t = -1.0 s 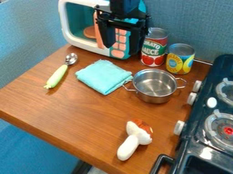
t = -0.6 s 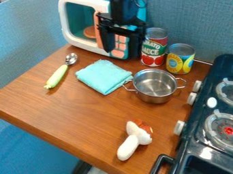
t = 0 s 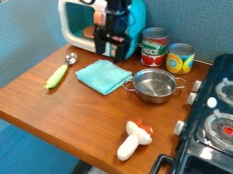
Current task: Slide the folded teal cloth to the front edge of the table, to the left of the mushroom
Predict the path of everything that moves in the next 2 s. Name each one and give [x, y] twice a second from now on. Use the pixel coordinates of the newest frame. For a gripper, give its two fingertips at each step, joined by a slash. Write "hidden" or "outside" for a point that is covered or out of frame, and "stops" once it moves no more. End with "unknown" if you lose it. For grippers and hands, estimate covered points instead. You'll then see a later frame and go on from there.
folded teal cloth: [104, 76] [104, 77] [102, 82] [100, 90] [93, 110]
robot gripper: [100, 54]/[118, 62] [92, 66]/[109, 74] [88, 77]/[105, 84] [82, 89]/[100, 95] [75, 103]/[95, 111]

